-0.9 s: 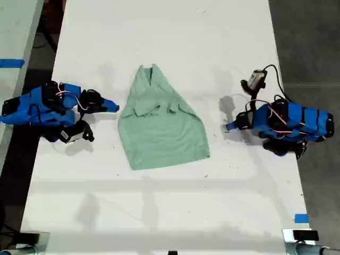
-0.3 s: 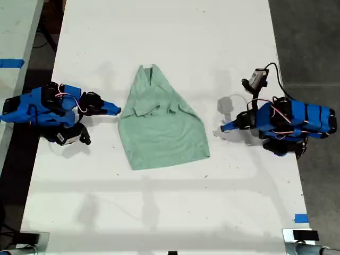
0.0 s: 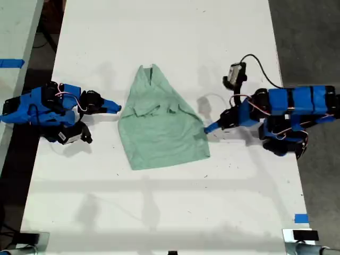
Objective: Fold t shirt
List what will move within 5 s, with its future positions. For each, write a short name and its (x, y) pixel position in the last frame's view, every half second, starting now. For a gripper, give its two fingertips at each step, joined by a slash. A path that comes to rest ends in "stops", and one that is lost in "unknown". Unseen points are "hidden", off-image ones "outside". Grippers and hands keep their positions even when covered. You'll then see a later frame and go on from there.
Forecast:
green t-shirt: (161, 125) (162, 125) (170, 126) (165, 125) (163, 125) stops
robot's right gripper: (221, 127)/(209, 128) (208, 132)/(201, 133) (215, 131)/(214, 131) (188, 128)/(188, 128) (176, 139)/(168, 143) (199, 130)/(191, 132) (230, 137)/(226, 137) (229, 138)/(225, 139) stops

